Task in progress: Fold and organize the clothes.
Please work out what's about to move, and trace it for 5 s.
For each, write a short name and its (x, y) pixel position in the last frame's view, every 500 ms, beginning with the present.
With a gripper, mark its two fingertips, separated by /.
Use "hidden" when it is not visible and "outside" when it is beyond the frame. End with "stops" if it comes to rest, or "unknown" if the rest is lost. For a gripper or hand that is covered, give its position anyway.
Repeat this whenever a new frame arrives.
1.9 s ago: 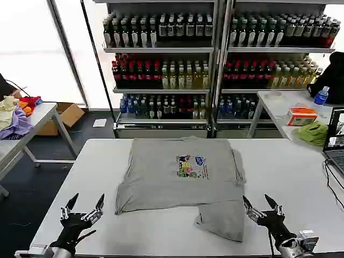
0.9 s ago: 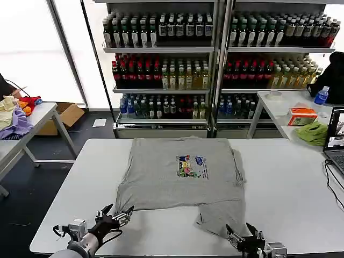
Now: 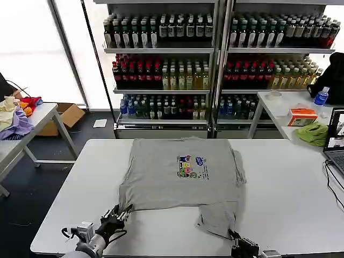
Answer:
gray printed shirt: (184, 179) (183, 179) (178, 186) (175, 191) (176, 186) (175, 174) stops
robot's left gripper: (130, 208)/(130, 208) (126, 205)/(126, 205) (116, 215)/(116, 215) (110, 227)/(110, 227) (113, 205)/(113, 205) (115, 184)/(115, 184) (114, 177)/(130, 177) (100, 172)/(117, 173) (102, 186)/(119, 188) (115, 195)/(115, 195) (113, 195)/(114, 195)
robot's right gripper: (230, 228)/(230, 228) (229, 223)/(229, 223) (228, 243)/(228, 243) (223, 240)/(223, 240) (227, 198)/(227, 198) (221, 171)/(221, 171) (202, 161)/(218, 158) (210, 164)/(227, 161) (218, 181)/(235, 179) (230, 189)/(230, 189) (232, 191)/(232, 191)

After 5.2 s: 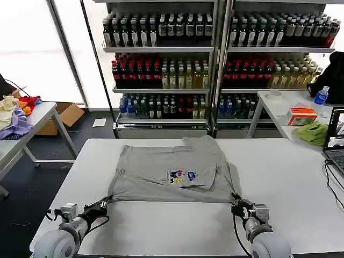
gray printed shirt: (175, 173) (175, 183) (175, 198) stops
robot's left gripper: (112, 197)/(112, 197) (109, 207)/(109, 207) (91, 228)/(111, 231) (80, 212)/(100, 215) (96, 181)/(113, 184) (116, 163)/(130, 166) (121, 163)/(129, 165) (127, 169)/(127, 169) (128, 166)/(128, 166) (123, 162)/(123, 162) (118, 166)/(118, 166)
robot's right gripper: (233, 193)/(233, 193) (236, 209)/(236, 209) (233, 226)/(253, 225) (236, 191)/(256, 189) (219, 159)/(235, 156) (212, 151)/(225, 148) (213, 153)/(217, 152) (212, 155)/(212, 155) (210, 153)/(210, 153) (213, 146)/(213, 146) (224, 158)/(224, 158)

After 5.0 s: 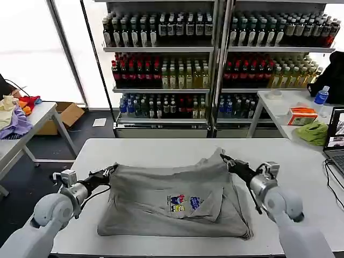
gray printed shirt: (176, 200) (175, 212) (177, 213) (177, 213) (177, 213) (178, 213) (171, 213) (145, 211) (115, 209) (130, 209) (143, 210)
robot's left gripper: (118, 166)/(118, 166) (119, 191)/(119, 192) (107, 208)/(124, 212) (96, 205)/(114, 208) (101, 207)/(119, 207) (117, 211)/(117, 211) (120, 211)/(120, 211) (75, 201)/(76, 201) (59, 183)/(59, 183) (124, 180)/(125, 180) (153, 192)/(170, 193)
robot's right gripper: (224, 158)/(224, 158) (231, 192)/(231, 192) (229, 206)/(248, 202) (240, 191)/(259, 187) (249, 191)/(268, 187) (253, 190)/(273, 187) (256, 188)/(276, 185) (255, 187)/(275, 183) (254, 188)/(274, 185) (254, 190)/(274, 187) (256, 191)/(276, 188)

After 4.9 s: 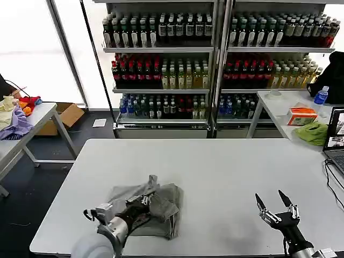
gray printed shirt: (143, 210) (143, 210) (142, 211) (142, 211) (143, 211) (139, 210) (102, 202) (75, 187) (116, 190) (147, 196) (154, 197)
robot's left gripper: (148, 189)/(164, 190) (162, 190)/(179, 192) (122, 182)/(140, 183) (109, 199)/(127, 199) (122, 205)/(123, 205) (123, 202)/(123, 202) (73, 186)/(73, 186) (66, 163)/(66, 163) (146, 181)/(163, 179) (177, 177)/(193, 175) (127, 158)/(145, 157)
robot's right gripper: (256, 191)/(276, 188) (253, 191)/(273, 188) (251, 190)/(270, 187) (250, 190)/(270, 187) (252, 190)/(272, 186) (254, 189)/(274, 186) (255, 186)/(274, 184) (255, 187)/(275, 184) (254, 189)/(274, 187) (231, 193)/(249, 190) (188, 191)/(203, 190)

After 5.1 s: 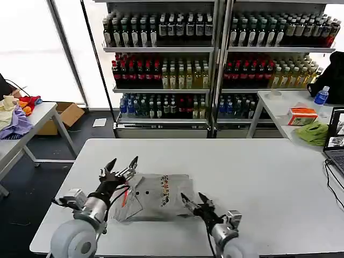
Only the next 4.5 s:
gray printed shirt: (154, 197) (152, 198) (169, 196) (191, 193) (196, 194) stops
robot's left gripper: (120, 158)/(138, 156) (103, 158)/(122, 156) (101, 160)/(121, 158) (104, 162)/(123, 160) (104, 161)/(124, 159) (105, 165)/(125, 164) (106, 166)/(125, 165) (102, 168)/(121, 167) (101, 172)/(121, 171) (97, 174)/(117, 174)
robot's right gripper: (180, 192)/(195, 191) (173, 194)/(173, 194) (191, 186)/(191, 186) (210, 184)/(226, 183) (223, 175)/(240, 173) (197, 174)/(214, 171) (196, 177)/(213, 173) (234, 164)/(253, 163) (264, 168)/(285, 168) (271, 174)/(292, 174)

